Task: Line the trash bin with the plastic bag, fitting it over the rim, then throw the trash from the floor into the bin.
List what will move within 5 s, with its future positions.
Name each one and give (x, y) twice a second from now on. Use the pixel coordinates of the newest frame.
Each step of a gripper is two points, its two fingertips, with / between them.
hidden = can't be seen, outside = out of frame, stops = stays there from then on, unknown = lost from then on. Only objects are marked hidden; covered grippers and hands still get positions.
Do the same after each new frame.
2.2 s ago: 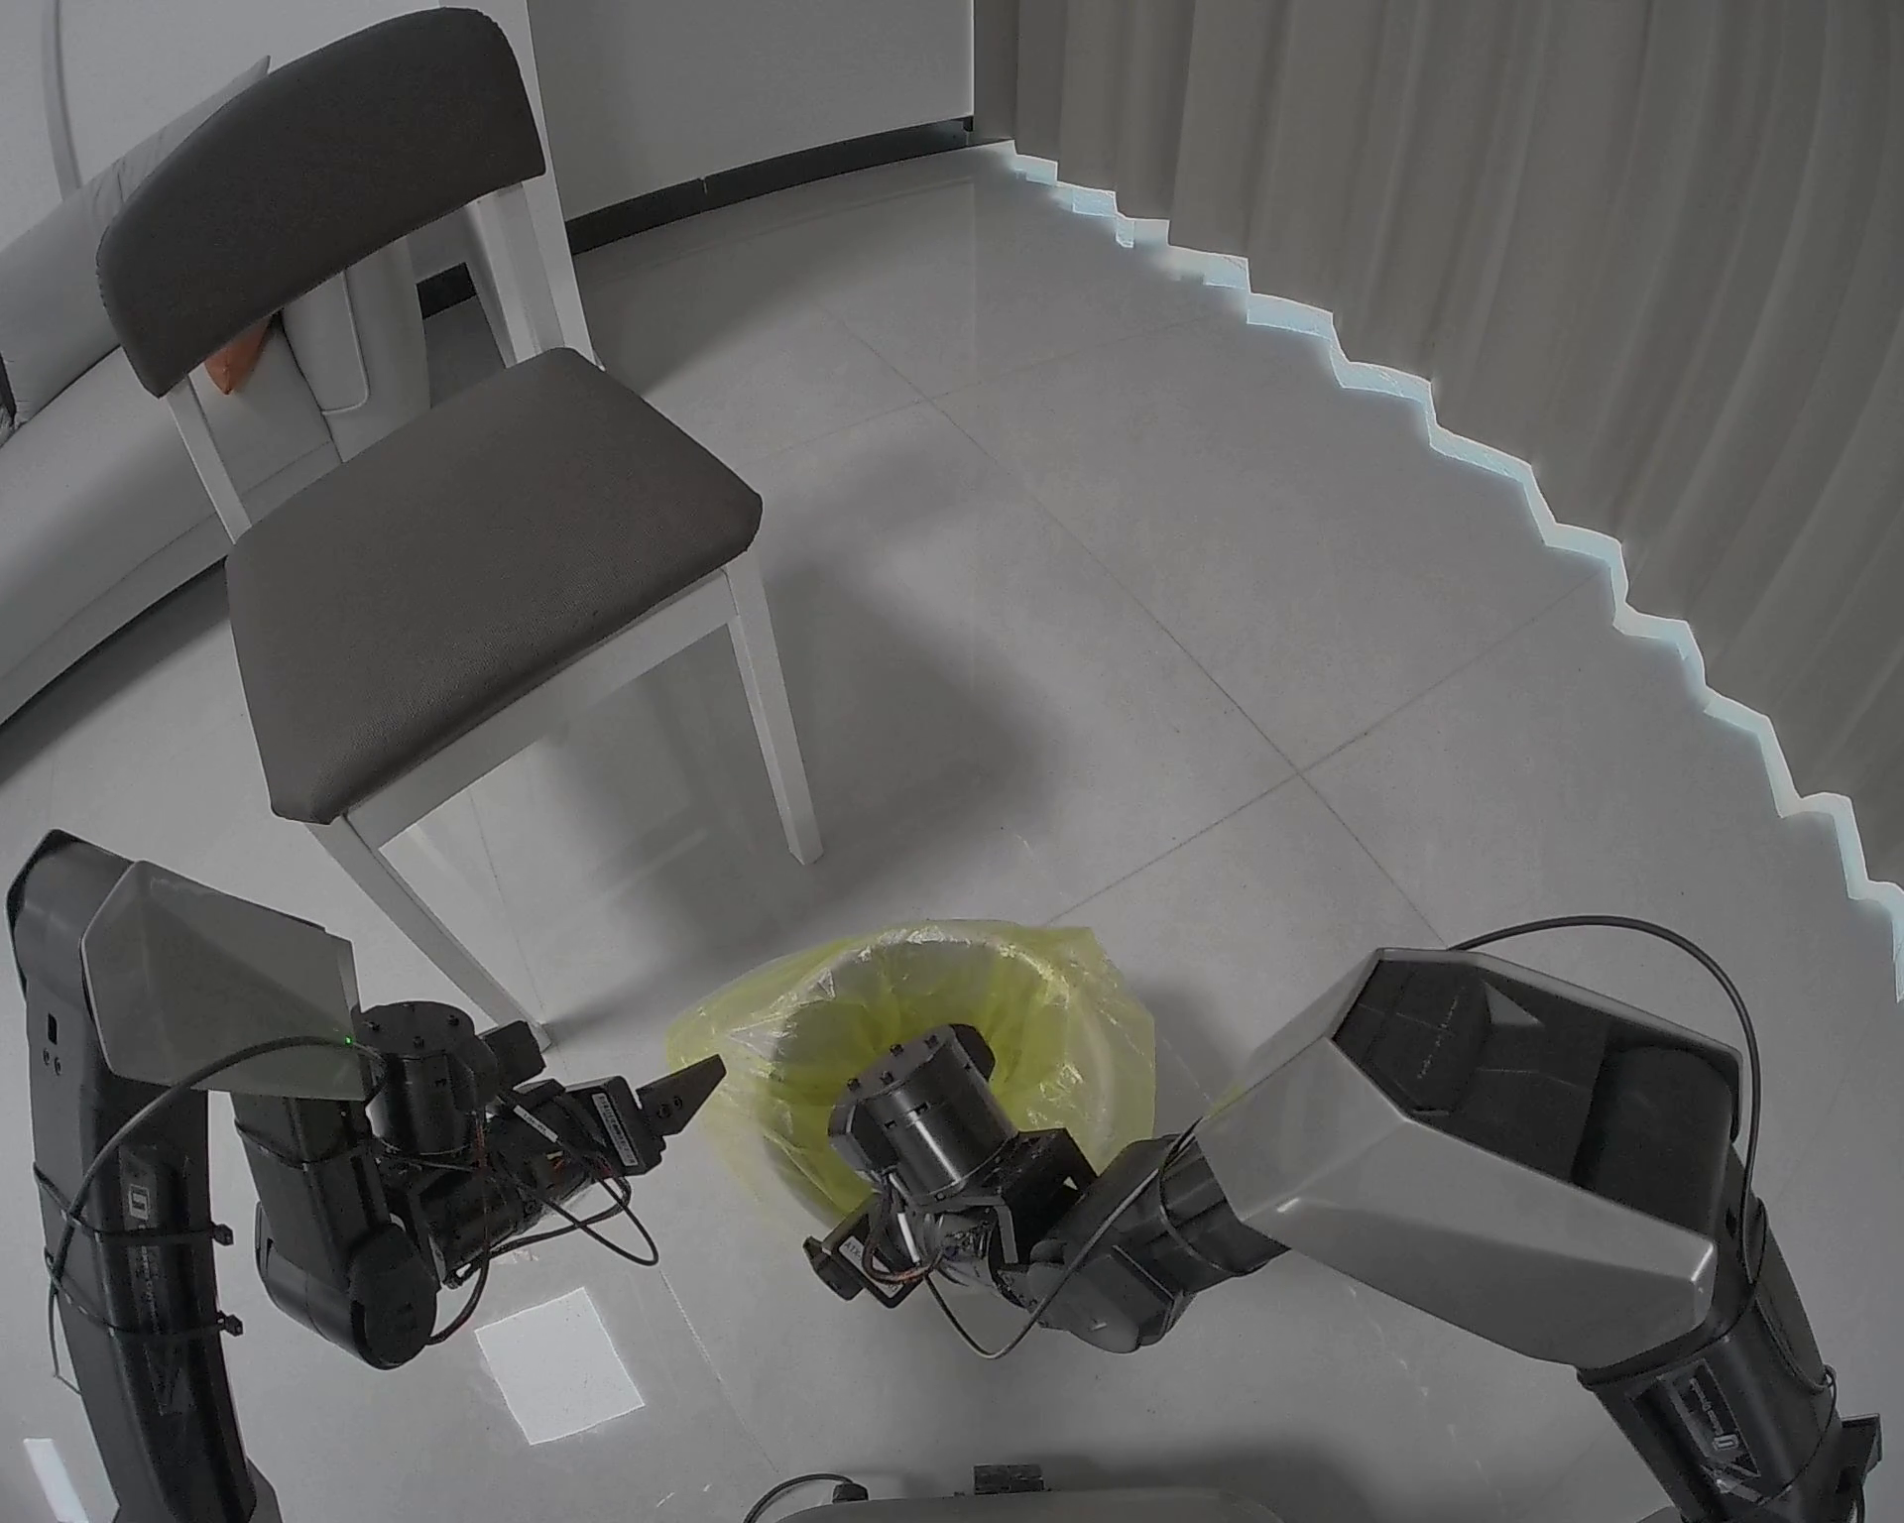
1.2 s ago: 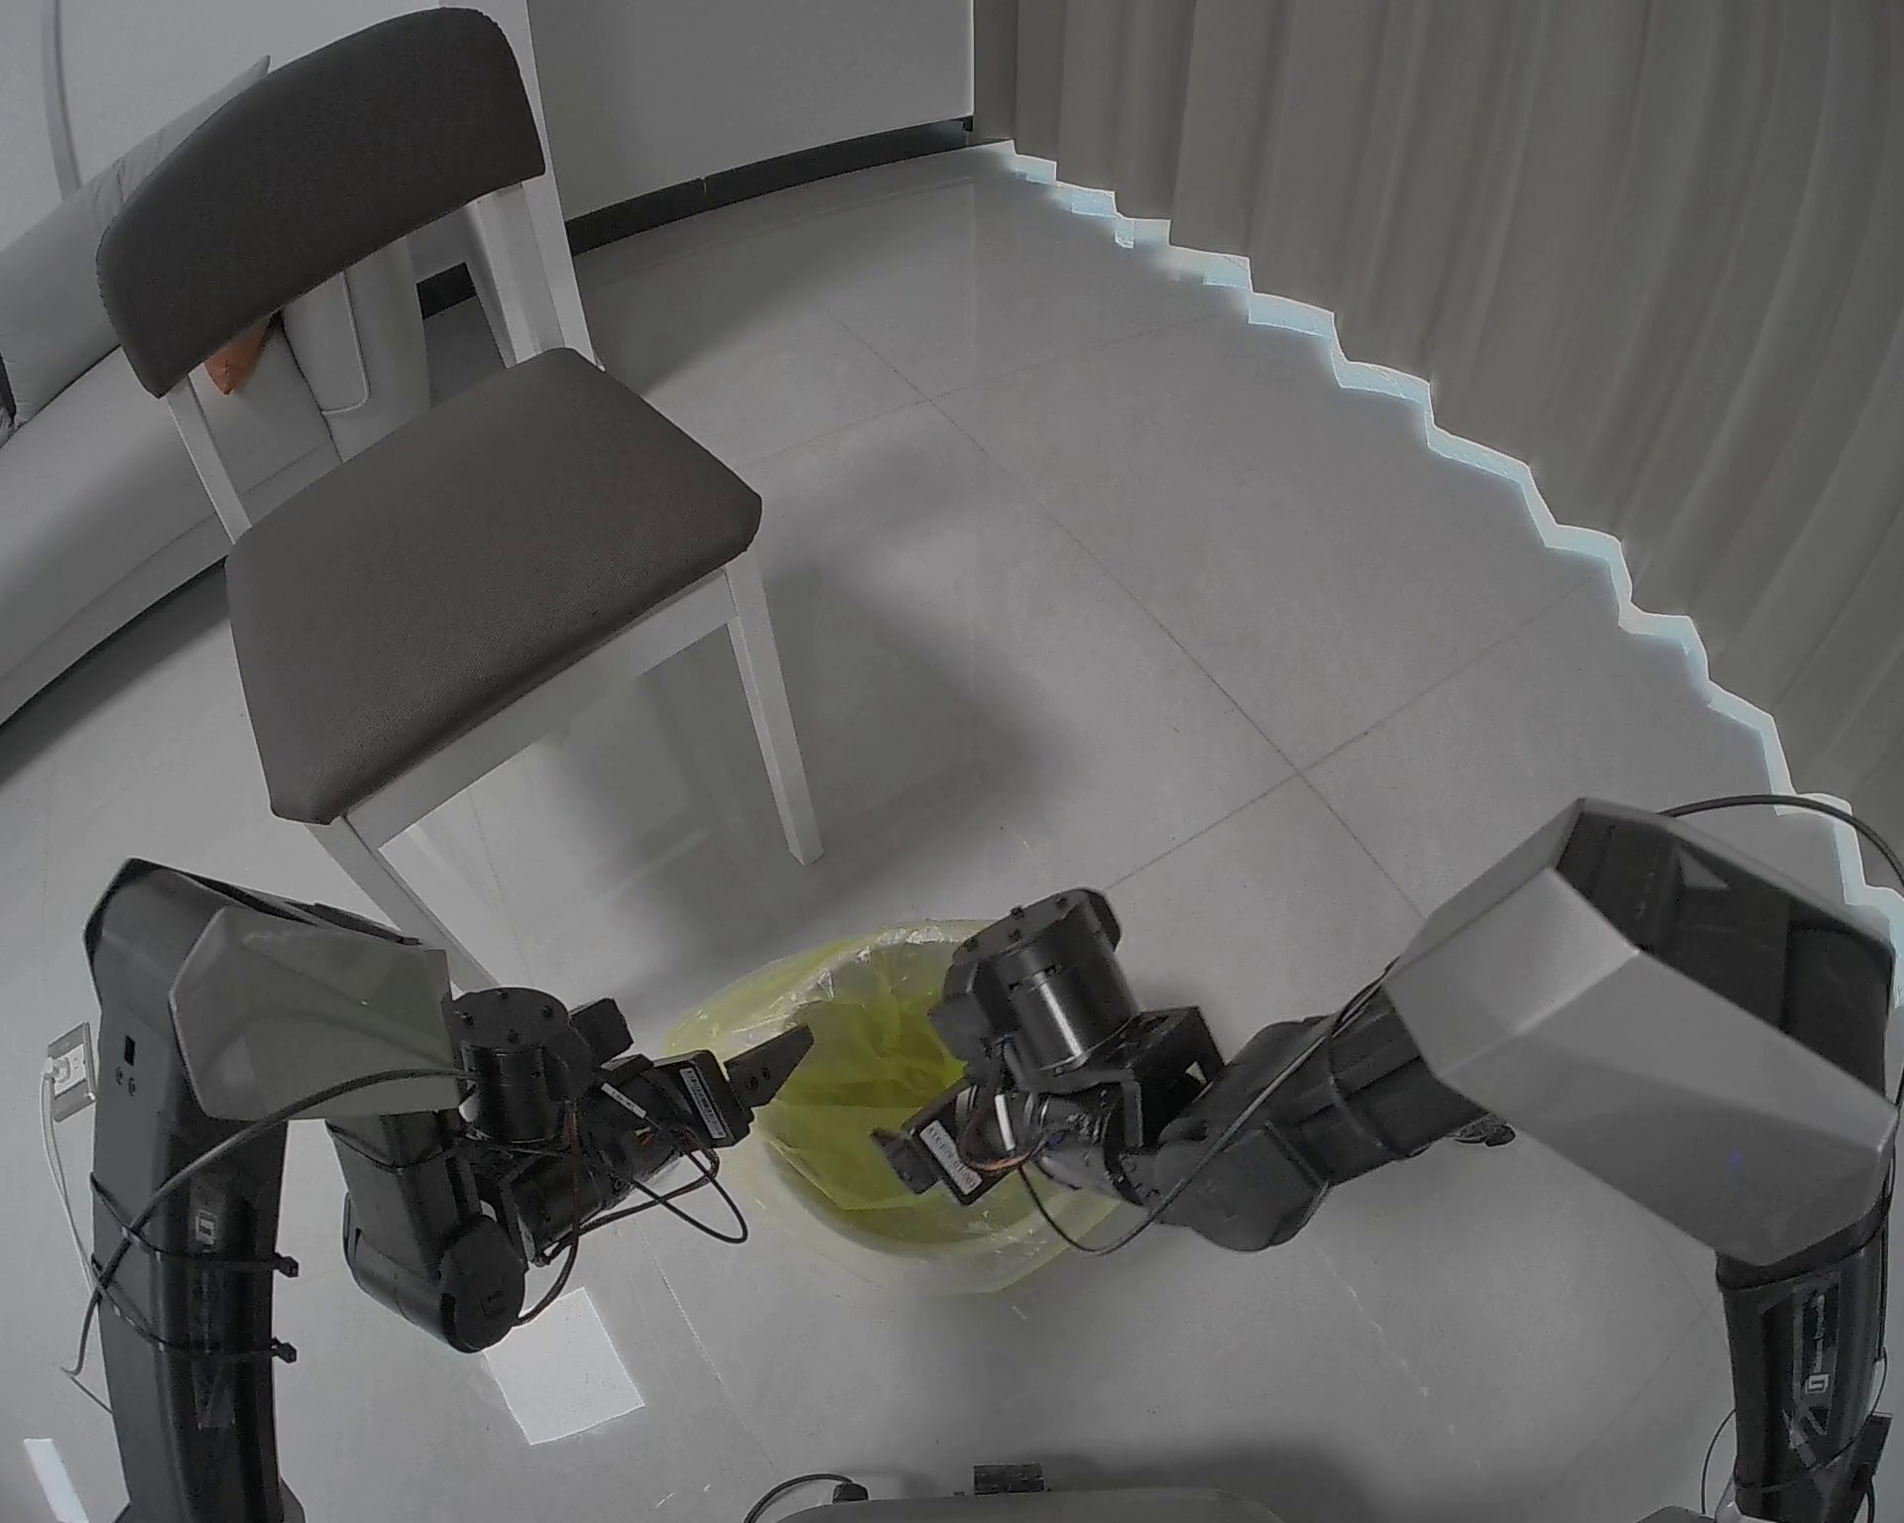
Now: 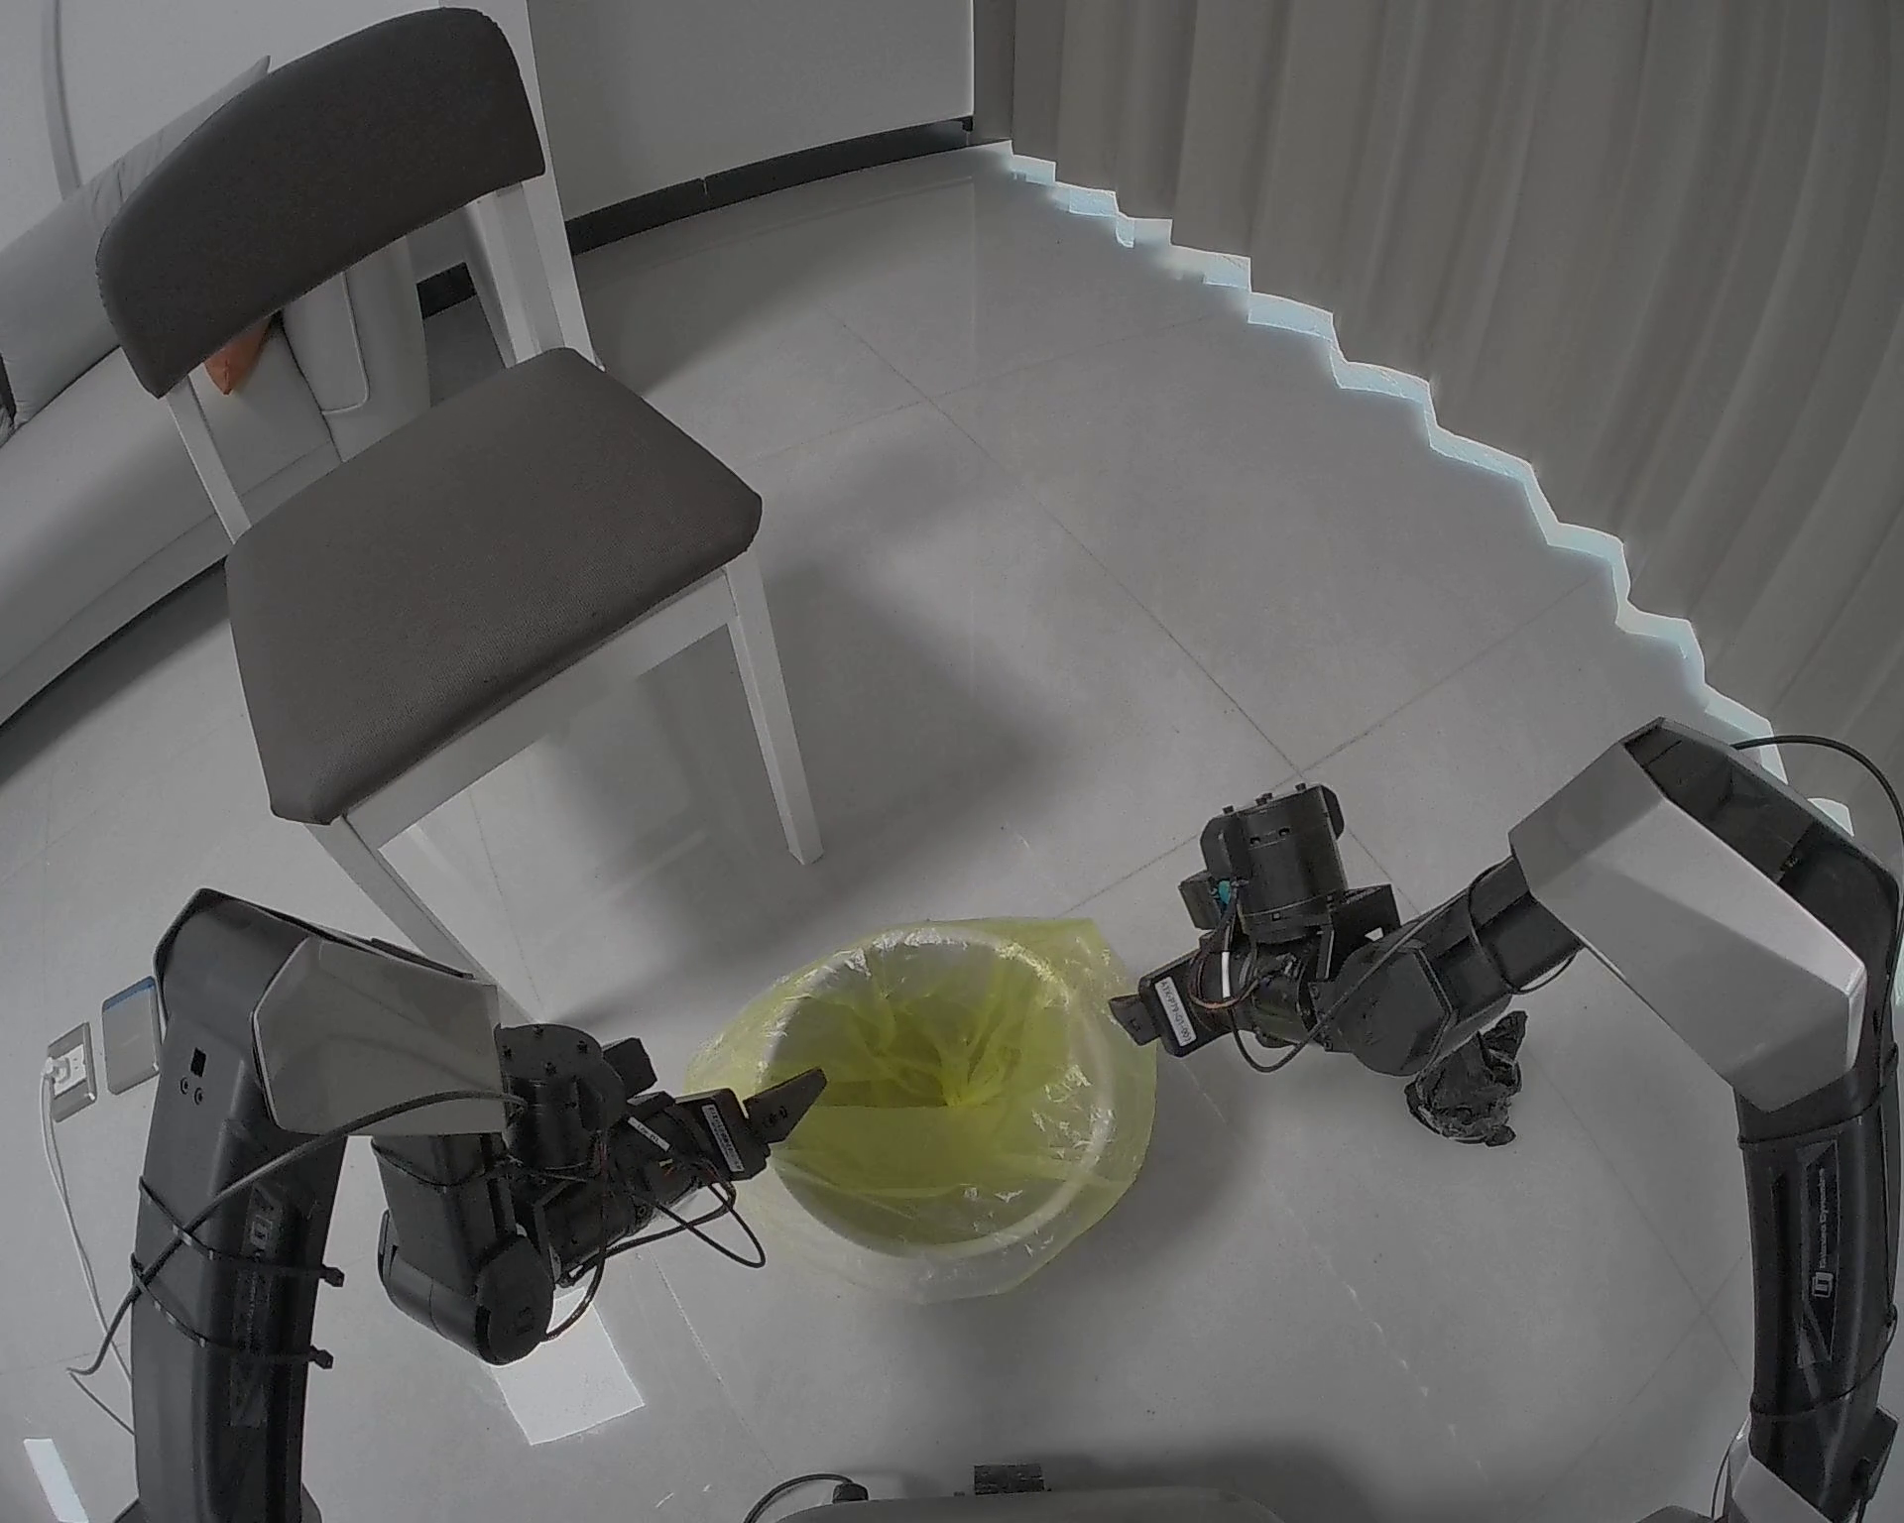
robot's left gripper: (722, 1104)/(824, 1087) (726, 1102)/(830, 1086) (736, 1109)/(840, 1094) (740, 1150)/(846, 1139) (716, 1119)/(823, 1104) (703, 1115)/(810, 1101) (687, 1094)/(792, 1077) stops
robot's right gripper: (1122, 1002)/(1242, 944) (1129, 1025)/(1244, 968) (1119, 1071)/(1228, 1012) (1206, 1010)/(1317, 960) (1390, 994)/(1491, 950) (1442, 986)/(1537, 946) (1430, 955)/(1522, 916) (1438, 1021)/(1523, 975) (1454, 1060)/(1539, 1011) (1452, 1080)/(1538, 1027) (1455, 1095)/(1540, 1039)

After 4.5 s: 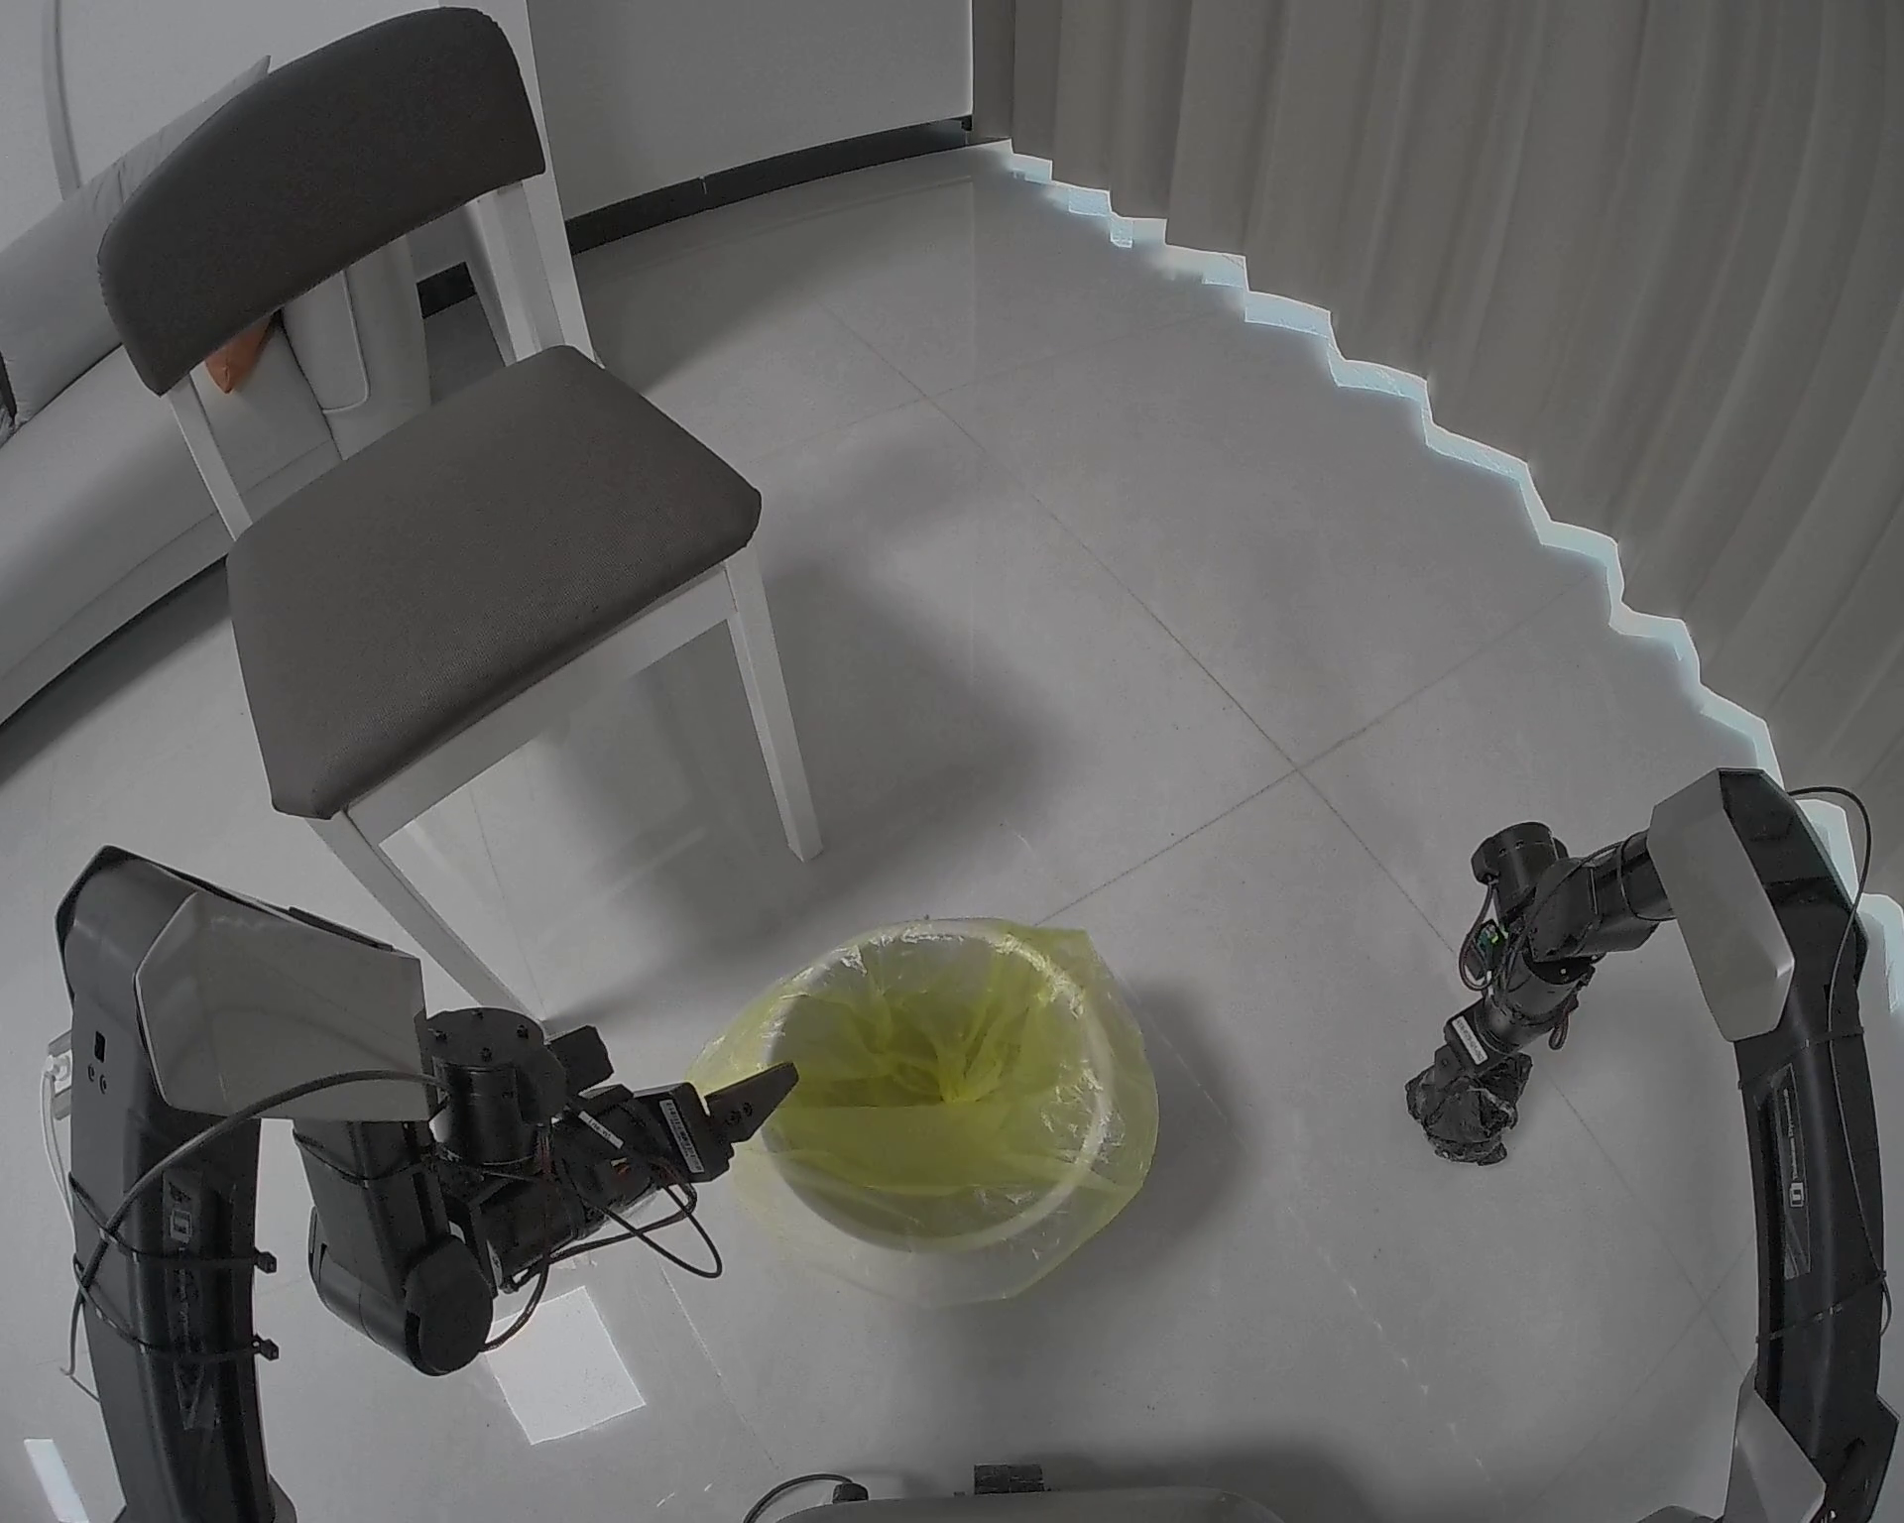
yellow plastic bag: (934, 1107) (934, 1110) (931, 1090) (928, 1071) (925, 1050) (922, 1023) stops
crumpled black and white wrapper: (1467, 1101) (1467, 1107) (1465, 1110) (1462, 1113) (1460, 1111) (1455, 1096) (1435, 1120) (1393, 1025) (1270, 883) (962, 820) (880, 871)
robot's left gripper: (689, 1100)/(795, 1084) (694, 1102)/(801, 1086) (695, 1101)/(803, 1085) (704, 1112)/(813, 1099) (699, 1135)/(811, 1127) (699, 1137)/(812, 1128) (701, 1141)/(812, 1131) (700, 1142)/(811, 1132) (683, 1126)/(796, 1113) (649, 1082)/(762, 1063) (645, 1070)/(758, 1049)
robot's right gripper: (1452, 1080)/(1538, 1027) (1455, 1095)/(1540, 1039) (1464, 1074)/(1551, 1019) (1409, 949)/(1502, 917) (1428, 1039)/(1519, 1007) (1434, 1031)/(1524, 999) (1418, 1148)/(1506, 1112) (1433, 1077)/(1439, 1074) (1291, 881)/(1299, 878) (966, 833)/(976, 828) (869, 876)/(878, 871)

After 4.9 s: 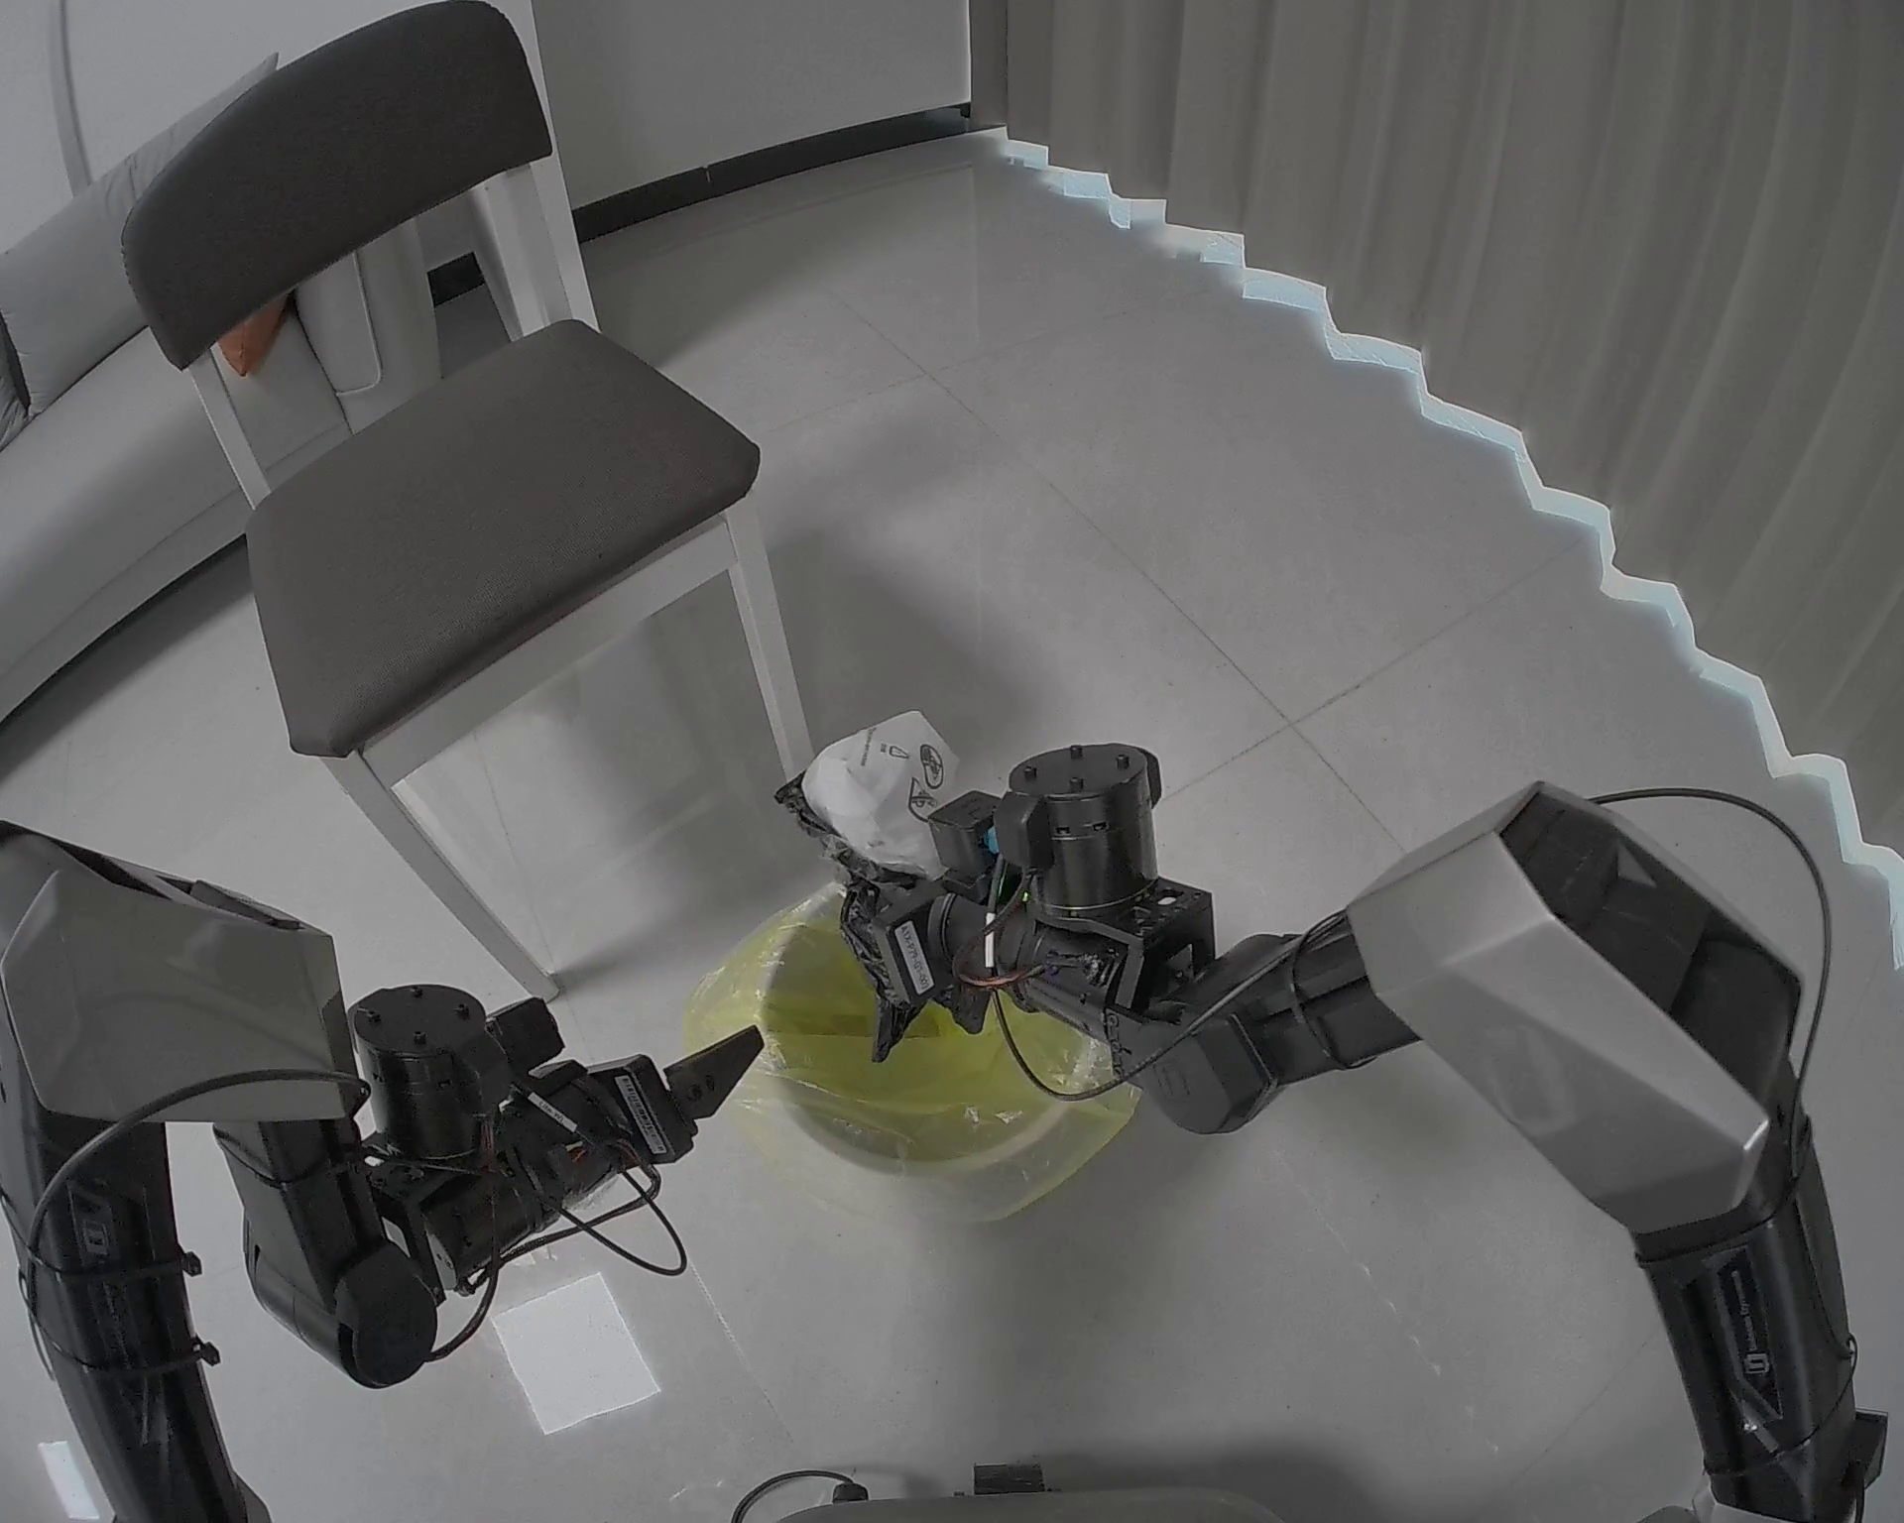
crumpled black and white wrapper: (884, 863) (878, 902) (912, 935) (903, 957) (899, 935) (898, 932) (913, 971) (911, 1035) (908, 1053) stops
robot's left gripper: (647, 1071)/(760, 1050) (640, 1069)/(752, 1047) (633, 1071)/(745, 1048) (633, 1070)/(744, 1047) (634, 1071)/(746, 1048) (633, 1074)/(744, 1051) (629, 1074)/(740, 1051) (626, 1075)/(737, 1052) (631, 1066)/(742, 1042) (604, 1049)/(715, 1021) (591, 1042)/(702, 1013)
robot's right gripper: (882, 878)/(891, 873) (884, 904)/(892, 900) (903, 967)/(911, 962) (898, 1004)/(906, 998) (898, 940)/(919, 928) (861, 971)/(976, 905) (881, 939)/(1003, 872) (890, 865)/(1019, 801) (900, 895)/(1028, 830) (805, 1051)/(921, 970) (754, 1135)/(861, 1043)

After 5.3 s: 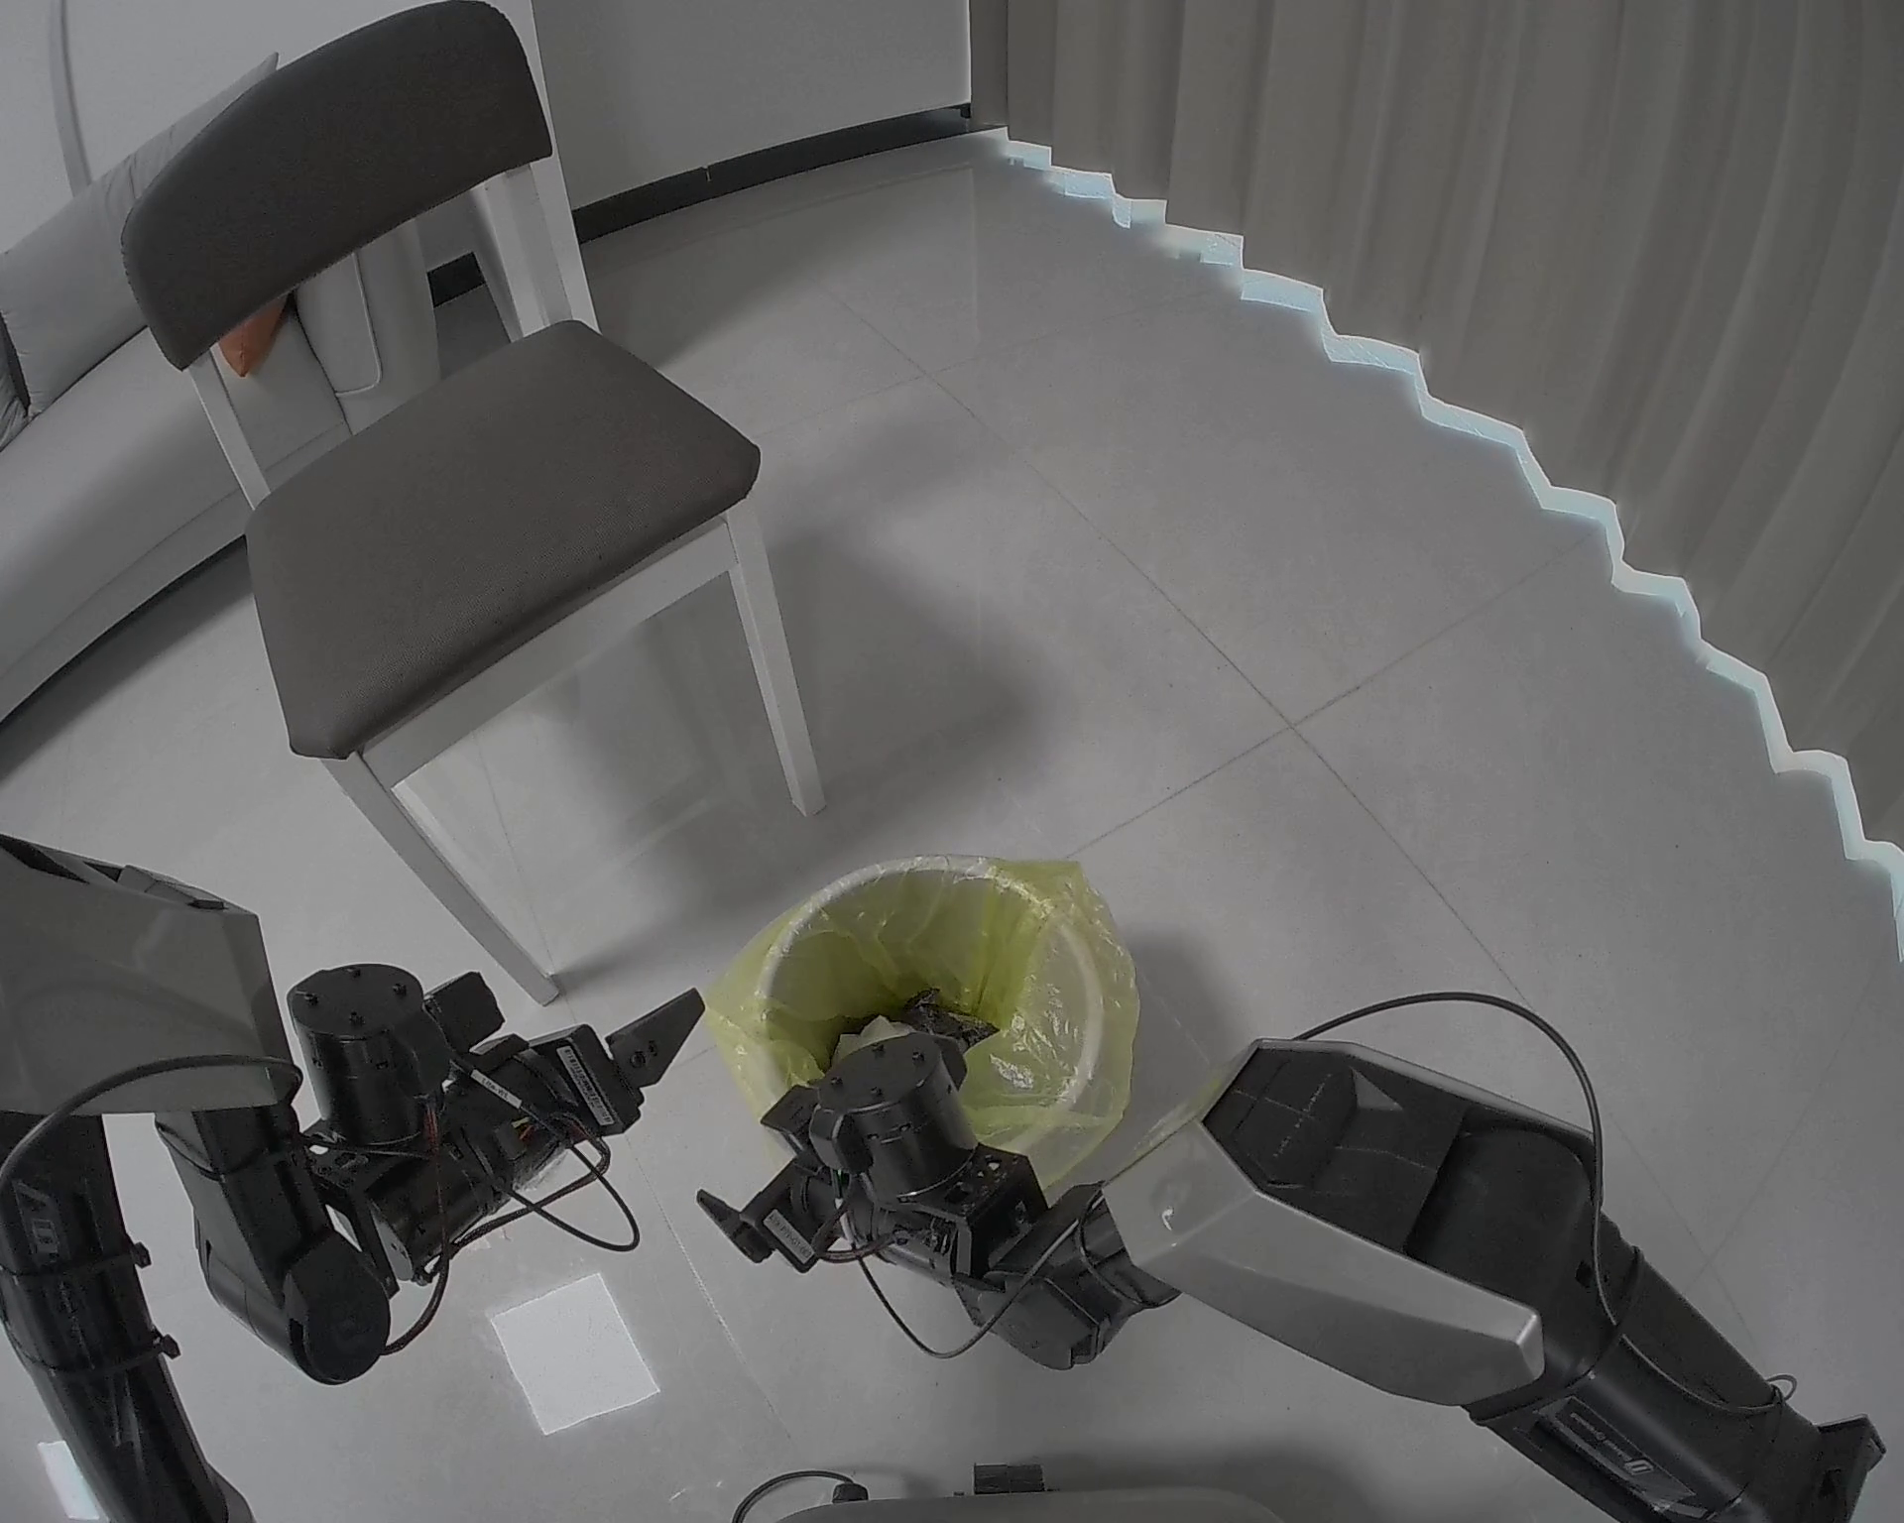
yellow plastic bag: (925, 1035) (925, 1035) (925, 1035) (925, 1035) (925, 1035) (930, 1069) (936, 1143) (937, 1171) stops
crumpled black and white wrapper: (910, 1050) (910, 1053) (910, 1053) (910, 1053) (910, 1053) (912, 1084) (915, 1148) (916, 1171) stops
robot's left gripper: (590, 1043)/(701, 1014) (594, 1042)/(706, 1014) (593, 1035)/(704, 1006) (593, 1019)/(706, 993) (568, 994)/(689, 979) (546, 985)/(666, 972) (518, 979)/(643, 965) (469, 969)/(599, 964) (306, 1018)/(435, 1039) (131, 1240)/(228, 1313) (92, 1319)/(181, 1393)
robot's right gripper: (713, 1187)/(815, 1089) (665, 1237)/(763, 1133) (670, 1164)/(782, 1063) (901, 892)/(1046, 814) (1210, 756)/(1363, 710) (1292, 714)/(1445, 678) (1306, 707)/(1460, 672) (1436, 678)/(1586, 652) (1716, 747)/(1838, 730) outside outside

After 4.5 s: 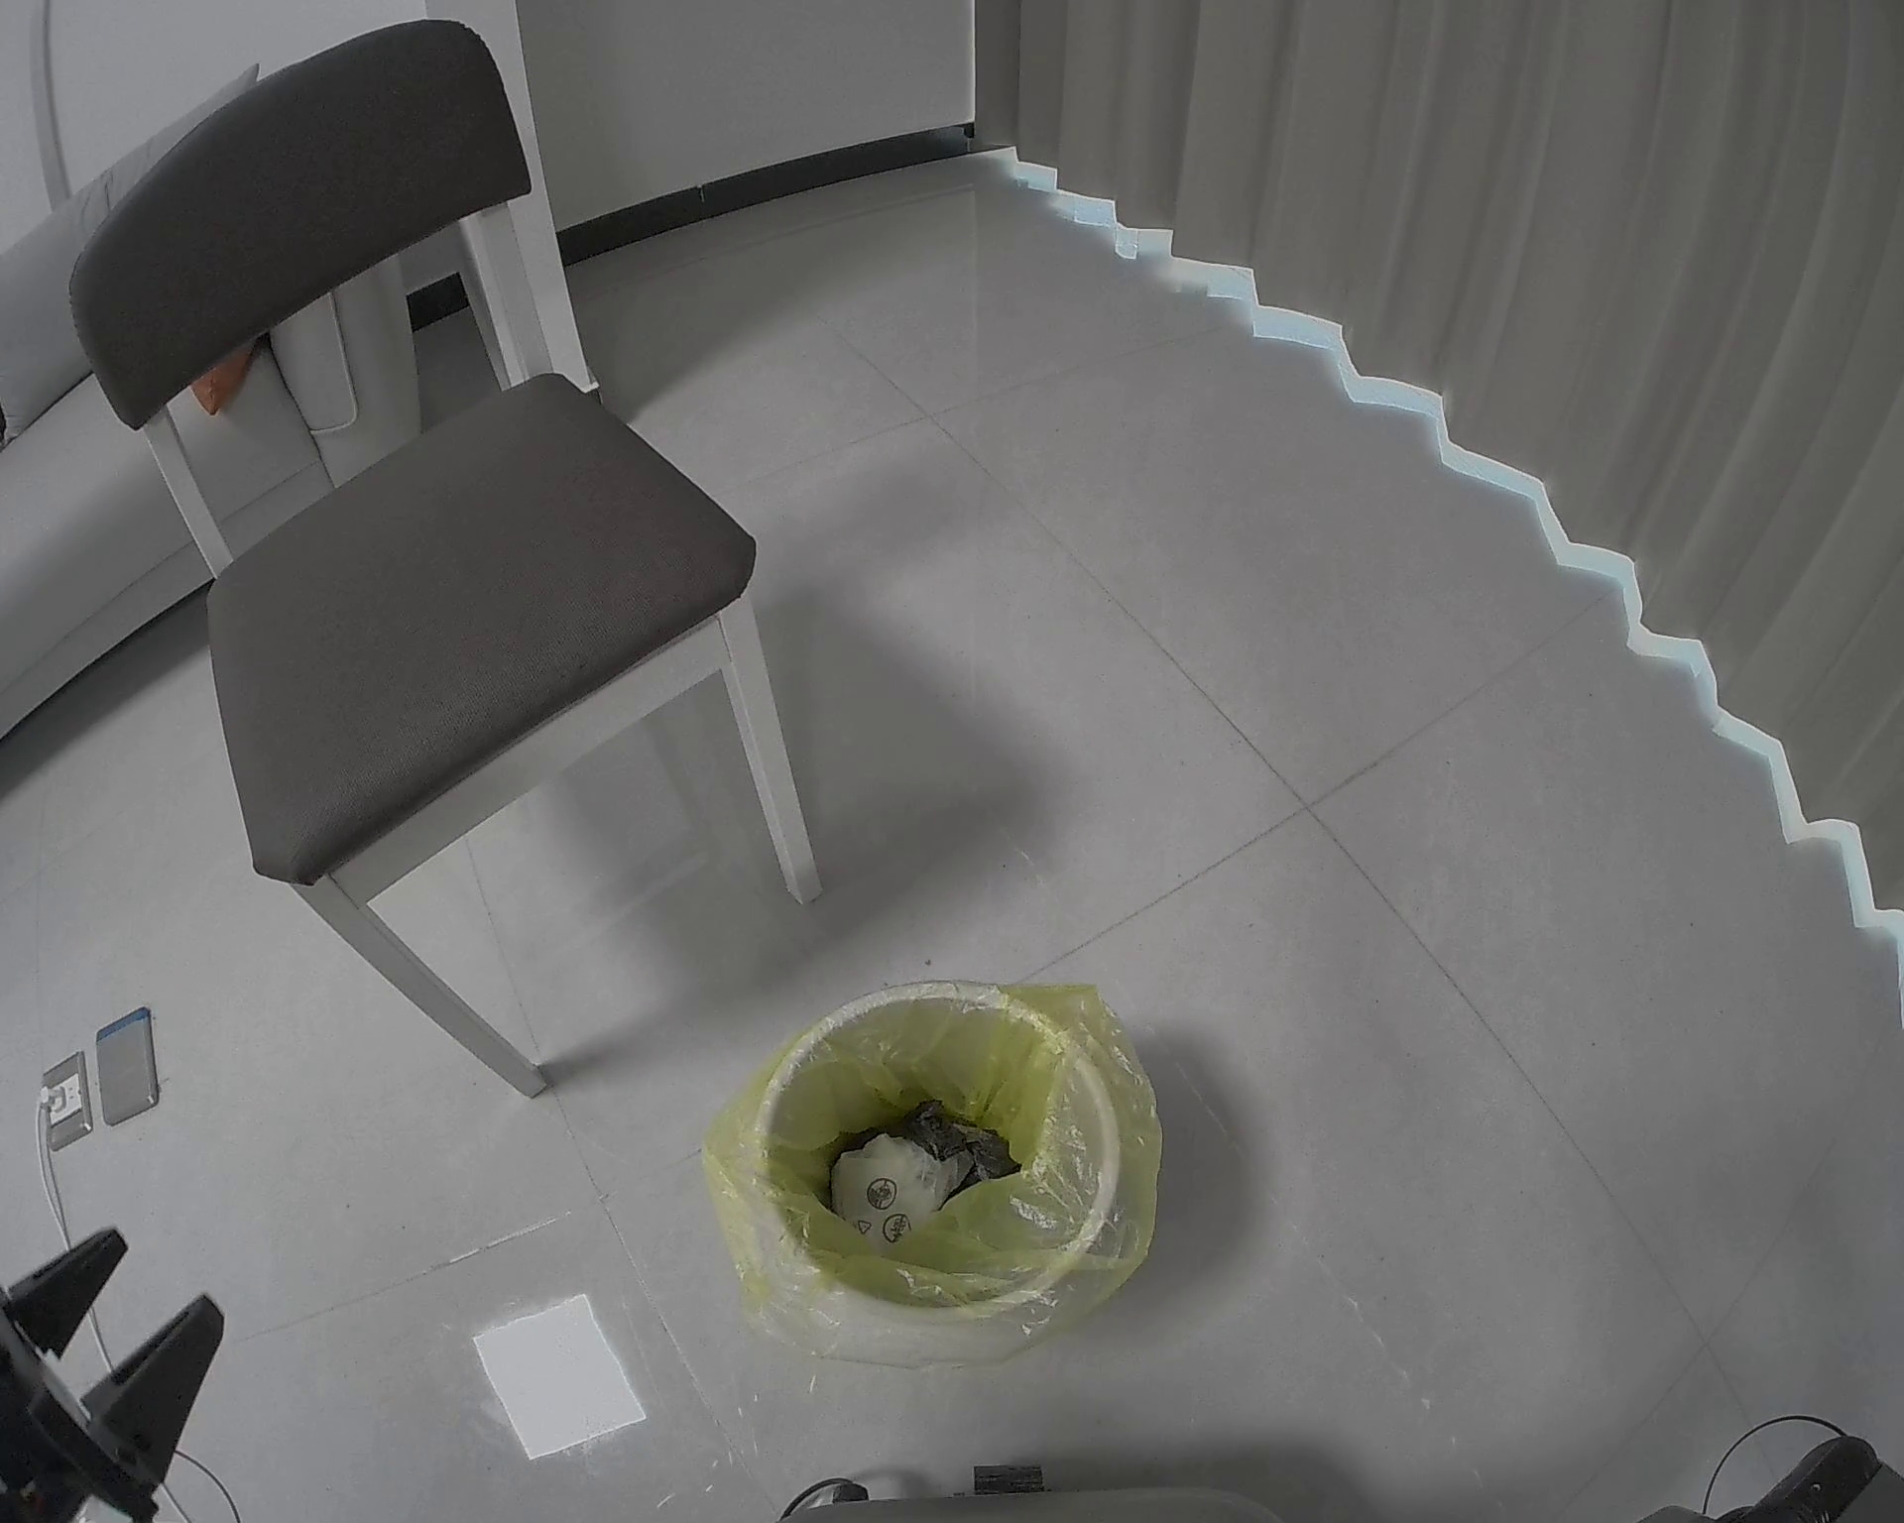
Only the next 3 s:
robot's left gripper: (131, 1240)/(228, 1313) (92, 1319)/(181, 1393) (68, 1244)/(172, 1304) (76, 1280)/(202, 1325) (115, 1285)/(258, 1367) (106, 1279)/(244, 1354) (103, 1277)/(242, 1352)
robot's right gripper: outside outside (1857, 1214)/outside (1881, 1196)/outside (1831, 1239)/outside (1802, 1269)/outside (1811, 1260)/outside

